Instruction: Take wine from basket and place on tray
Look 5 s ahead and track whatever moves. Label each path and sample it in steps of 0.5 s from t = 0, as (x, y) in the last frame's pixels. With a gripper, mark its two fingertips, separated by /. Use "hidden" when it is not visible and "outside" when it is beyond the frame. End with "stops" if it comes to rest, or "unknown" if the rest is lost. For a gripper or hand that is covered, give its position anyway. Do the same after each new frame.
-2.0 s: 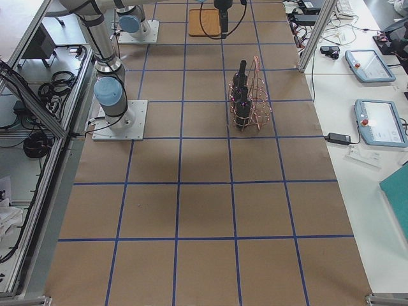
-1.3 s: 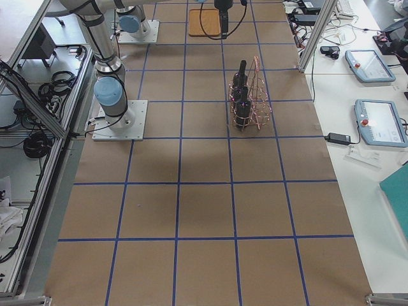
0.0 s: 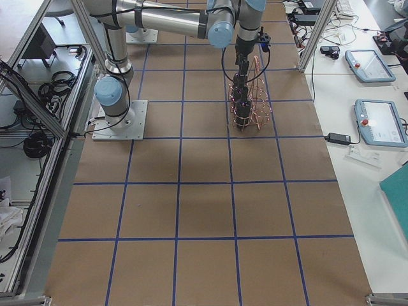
dark wine bottle: (241, 98) (241, 98) (240, 93) (239, 84) (236, 76) (217, 72) (206, 65) (208, 53) (208, 47) (206, 44) (205, 42)
robot's right gripper: (238, 64)/(240, 78) (240, 71)/(243, 83) (241, 77)/(243, 83) (244, 72)/(245, 77) (236, 52)/(237, 57) (215, 49)/(215, 54) (207, 44)/(206, 48) (209, 32)/(208, 36) (210, 25)/(208, 28) (208, 23)/(206, 26) (208, 23)/(205, 27)

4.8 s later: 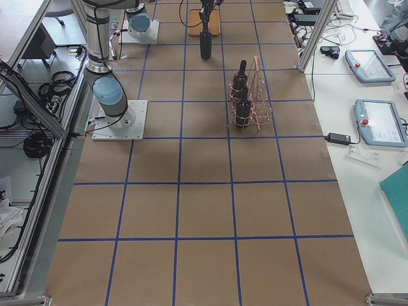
dark wine bottle: (205, 42) (205, 42) (205, 43) (205, 43) (205, 43) (205, 43) (205, 43) (205, 43) (208, 37) (213, 28) (213, 21)
robot's left gripper: outside outside outside outside (203, 5)/(201, 13) (204, 17)/(202, 25) (204, 24)/(203, 30) (204, 24)/(202, 30) (204, 26)/(203, 29) (208, 19)/(207, 22) outside
robot's right gripper: (207, 23)/(205, 26) (210, 20)/(204, 27) (216, 17)/(211, 27) (217, 24)/(218, 35) (218, 28)/(220, 40) (222, 27)/(224, 39) stops

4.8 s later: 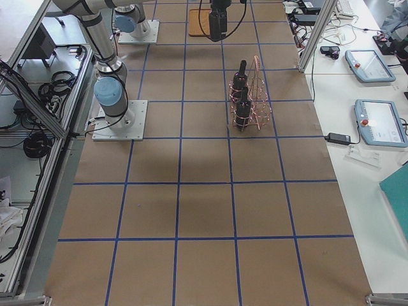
dark wine bottle: (215, 24) (211, 17) (206, 11) (203, 6) stops
robot's left gripper: (212, 6)/(212, 9) outside outside outside outside outside outside outside outside outside outside

